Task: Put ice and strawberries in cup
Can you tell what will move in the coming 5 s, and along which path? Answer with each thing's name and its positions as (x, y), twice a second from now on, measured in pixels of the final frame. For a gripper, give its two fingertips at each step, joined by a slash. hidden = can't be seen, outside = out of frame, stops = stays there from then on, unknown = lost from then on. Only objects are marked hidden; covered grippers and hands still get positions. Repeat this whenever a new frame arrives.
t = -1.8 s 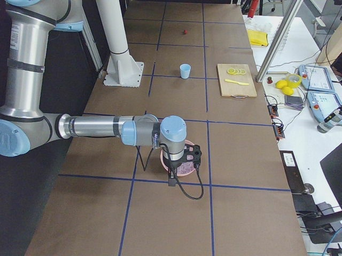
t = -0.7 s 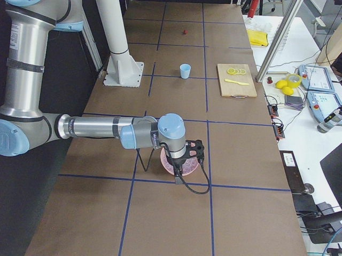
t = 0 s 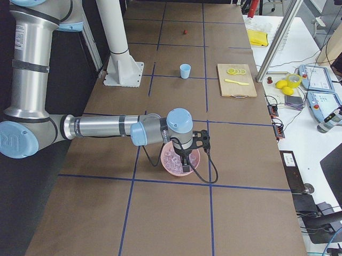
clear ice cube: hidden hidden hidden (185, 164) (185, 164) (185, 164) (186, 162) (189, 157) (192, 132) (194, 105) (193, 84)
robot's right gripper: (184, 151)/(186, 169) (188, 141)/(190, 157) (189, 143)/(191, 159) (191, 148)/(192, 163) (188, 150)/(189, 164) (185, 152)/(186, 165) (185, 156)/(186, 162) (189, 151)/(190, 155) (195, 128)/(196, 132) (198, 103)/(199, 107) (192, 79)/(192, 81)

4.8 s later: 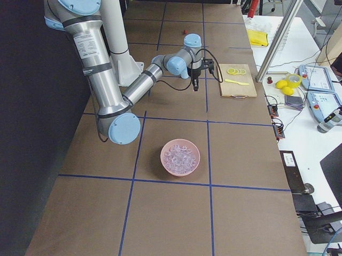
clear ice cube: (196, 90) (190, 76) (184, 63) hidden hidden hidden hidden hidden hidden hidden hidden
robot's right gripper: (195, 88)/(196, 91) (188, 69)/(188, 71) (185, 62)/(185, 64) (186, 62)/(186, 64) (187, 61)/(187, 65) (187, 58)/(186, 66) (188, 62)/(188, 70) (187, 75)/(189, 84) (187, 92)/(192, 102) (187, 106)/(193, 118) (181, 120)/(189, 132)

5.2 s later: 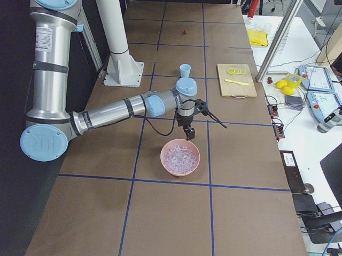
clear ice cube: (184, 157) (184, 157) (184, 157) (184, 157) (184, 157) (184, 157) (185, 155) (187, 147) (190, 137) (199, 109) (193, 86)
robot's right gripper: (180, 126)/(188, 139) (179, 138)/(187, 151) (178, 144)/(185, 156) (178, 145)/(185, 156) (178, 146)/(184, 156) (177, 147)/(183, 157) (177, 151)/(181, 158) (179, 149)/(181, 153) (187, 133)/(189, 137) (198, 107)/(198, 110) (191, 81)/(191, 84)

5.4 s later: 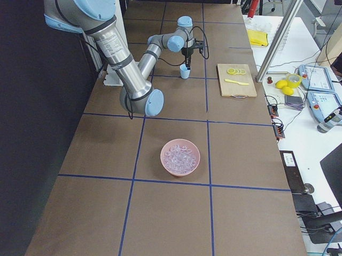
robot's right gripper: (189, 67)/(189, 69) (188, 61)/(187, 63) (187, 61)/(186, 66) (190, 59)/(189, 67) (192, 68)/(193, 77) (189, 92)/(193, 103) (180, 123)/(186, 137) (173, 142)/(181, 156) (174, 149)/(182, 162) (173, 151)/(181, 163) (172, 155)/(179, 165)

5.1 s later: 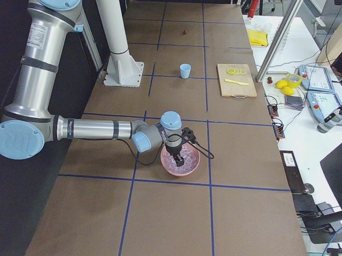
clear ice cube: (179, 162) (179, 162) (180, 160) (183, 153) (194, 130) (197, 104) (191, 80) (186, 62) (184, 64) hidden hidden
robot's right gripper: (172, 155)/(179, 165) (172, 155)/(178, 164) (174, 158)/(176, 161) (180, 150)/(181, 154) (195, 128)/(196, 131) (199, 98)/(199, 101) (191, 69)/(191, 72) (186, 60)/(186, 62) (185, 61)/(185, 65) (185, 58)/(184, 65) (190, 57)/(190, 65)

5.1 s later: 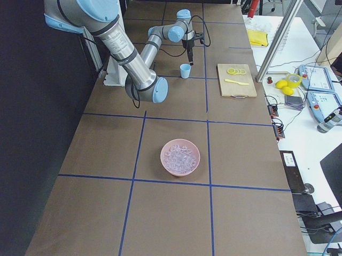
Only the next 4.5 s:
robot's left gripper: outside outside outside outside (195, 0)/(194, 5) (193, 7)/(192, 12) (191, 18)/(190, 23) (187, 26)/(187, 31) (186, 28)/(185, 33) (186, 30)/(185, 33)
robot's right gripper: (191, 58)/(191, 65) (199, 68)/(202, 76) (206, 89)/(210, 100) (199, 130)/(206, 144) (185, 162)/(192, 181) (182, 165)/(189, 184) stops

